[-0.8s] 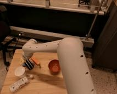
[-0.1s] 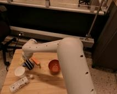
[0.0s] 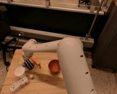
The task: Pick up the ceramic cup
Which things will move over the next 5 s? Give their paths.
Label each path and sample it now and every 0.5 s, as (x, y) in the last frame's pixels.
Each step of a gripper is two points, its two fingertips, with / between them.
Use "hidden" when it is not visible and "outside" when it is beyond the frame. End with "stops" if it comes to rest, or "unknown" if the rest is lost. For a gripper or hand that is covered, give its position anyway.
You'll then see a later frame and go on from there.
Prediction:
robot's right gripper: (20, 65)/(29, 57) (20, 65)/(29, 57) (20, 65)/(29, 57) (12, 67)/(21, 56) (13, 70)/(24, 59) (14, 72)/(25, 62) (17, 74)/(25, 65) (19, 70)/(22, 67) (20, 68)/(21, 68) (20, 69)/(20, 68) (20, 69)/(21, 68)

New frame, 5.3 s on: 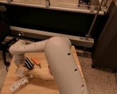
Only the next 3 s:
robot's right gripper: (18, 71)/(22, 66) (14, 73)/(24, 64) (15, 73)/(24, 64) (14, 72)/(24, 63) (16, 70)/(25, 60) (18, 70)/(27, 61) (18, 71)/(25, 64)

